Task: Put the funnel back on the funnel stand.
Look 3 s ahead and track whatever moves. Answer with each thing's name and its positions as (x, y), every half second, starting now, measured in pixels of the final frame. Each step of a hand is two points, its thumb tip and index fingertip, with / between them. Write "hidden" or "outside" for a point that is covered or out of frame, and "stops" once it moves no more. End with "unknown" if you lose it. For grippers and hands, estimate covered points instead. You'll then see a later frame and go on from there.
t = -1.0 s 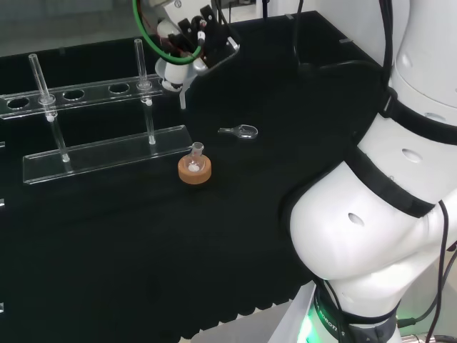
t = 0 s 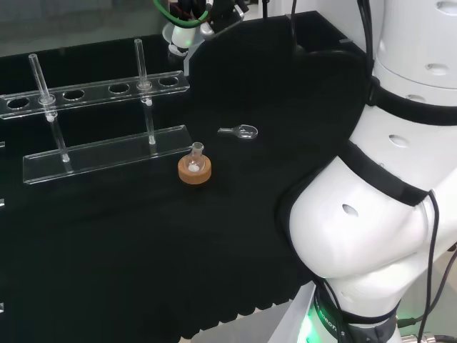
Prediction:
translucent plastic funnel: (184, 42) (176, 41) (172, 44) (173, 56) (177, 65) (172, 77) (167, 75)
robot hand: (181, 54)/(188, 34) (173, 54)/(181, 33) (169, 56)/(176, 36) (169, 68)/(176, 48) (174, 78)/(181, 57) (168, 73)/(181, 48) (164, 64)/(181, 39)

